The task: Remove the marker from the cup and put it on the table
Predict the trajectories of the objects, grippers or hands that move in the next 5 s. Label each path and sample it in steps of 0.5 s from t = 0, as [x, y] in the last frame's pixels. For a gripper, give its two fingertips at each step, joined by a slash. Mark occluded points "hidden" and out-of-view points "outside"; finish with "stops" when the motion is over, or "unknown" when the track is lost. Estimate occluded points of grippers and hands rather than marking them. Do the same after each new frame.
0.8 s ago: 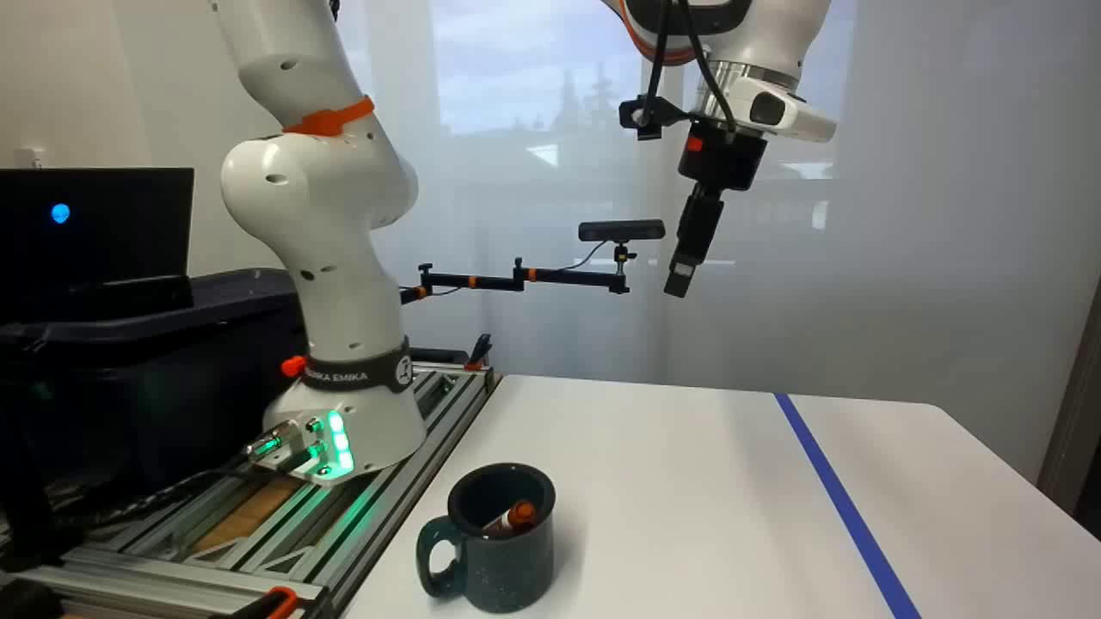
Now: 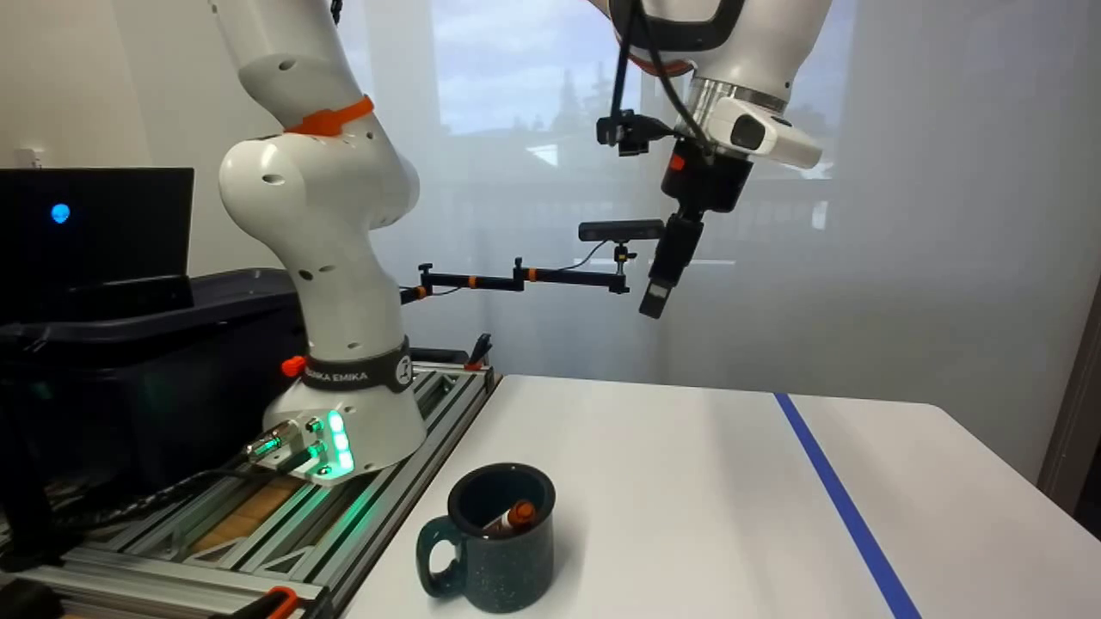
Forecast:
brown-capped Expo marker: [501, 524] [501, 524] [501, 524] [501, 524] [498, 526] [497, 528] [501, 528] [505, 517] [497, 483] [510, 424] [555, 443]
gripper: [650, 315]/[659, 291] [513, 398]/[566, 361] [470, 450]/[551, 404] [460, 484]/[542, 438] [469, 512]/[520, 482] [484, 523]/[509, 508] [492, 530]/[521, 512] [507, 519]/[523, 507] [504, 466]/[519, 454] [494, 424]/[512, 411] [557, 410]/[574, 397]

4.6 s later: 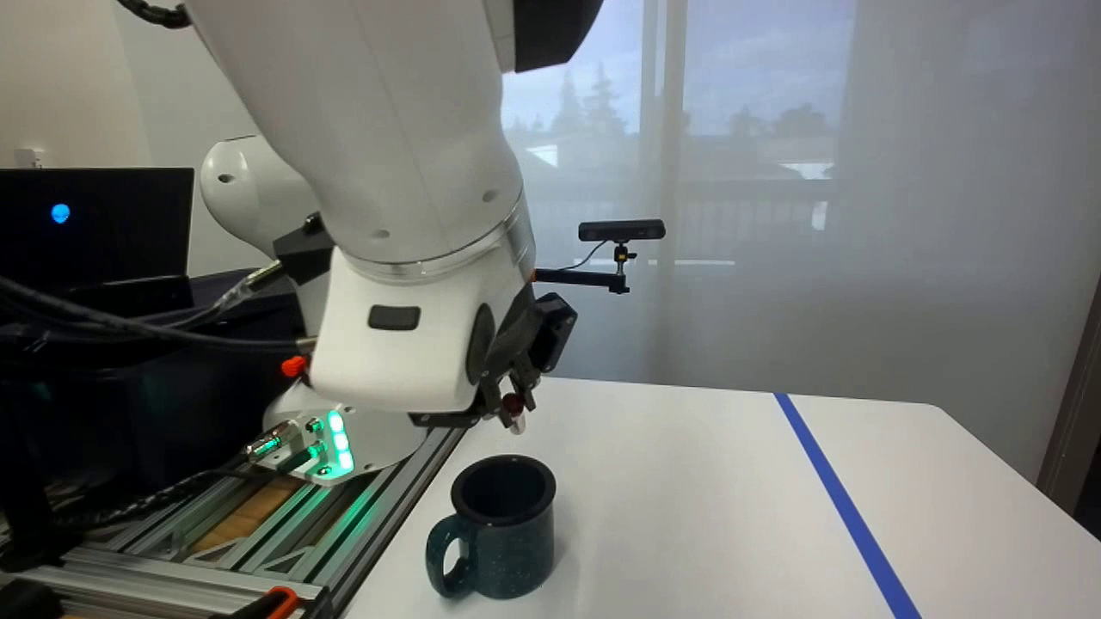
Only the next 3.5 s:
brown-capped Expo marker: [513, 413] [566, 450] [619, 487] [653, 520] [649, 541] [645, 563] [638, 573] [638, 574]
gripper: [502, 419]/[520, 406] [573, 414]/[589, 401] [619, 464]/[633, 453] [630, 528]/[644, 517] [660, 583]/[671, 570] [676, 591]/[688, 572] [684, 567]/[711, 514] [714, 459]/[719, 413]

